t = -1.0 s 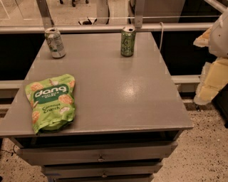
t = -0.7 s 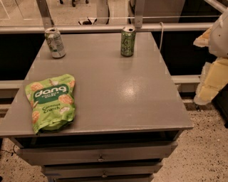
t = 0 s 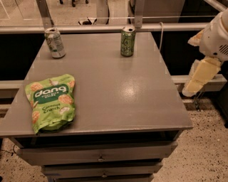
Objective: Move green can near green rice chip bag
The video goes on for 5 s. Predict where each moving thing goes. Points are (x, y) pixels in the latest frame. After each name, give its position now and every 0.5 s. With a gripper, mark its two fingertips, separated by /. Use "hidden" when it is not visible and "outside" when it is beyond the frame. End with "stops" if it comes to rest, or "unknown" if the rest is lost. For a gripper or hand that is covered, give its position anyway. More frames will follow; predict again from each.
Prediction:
green soda can: (128, 42) (128, 42) (128, 42) (128, 42) (128, 42) (128, 42) (128, 42) (128, 41) (128, 39) (126, 38) (113, 49)
robot gripper with yellow fingers: (186, 93)/(189, 42) (179, 84)/(188, 37) (171, 74)/(186, 36) (162, 65)/(180, 36) (150, 57)/(169, 34) (139, 51)/(157, 31) (127, 48)/(143, 28) (121, 43)/(131, 30) (120, 37)/(127, 28) (118, 34)/(124, 26) (105, 46)/(112, 34)

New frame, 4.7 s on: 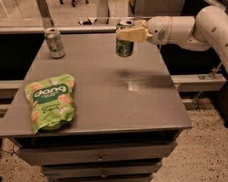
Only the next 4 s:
green soda can: (125, 38) (108, 54) (96, 70) (89, 82) (88, 86) (87, 91) stops
robot gripper with yellow fingers: (117, 34)/(124, 25) (99, 53)/(107, 39) (86, 70)/(94, 54) (79, 83)/(87, 66) (78, 89)/(86, 70) (77, 94)/(85, 75) (83, 101)/(89, 73) (98, 103)/(103, 66) (122, 90)/(129, 57)

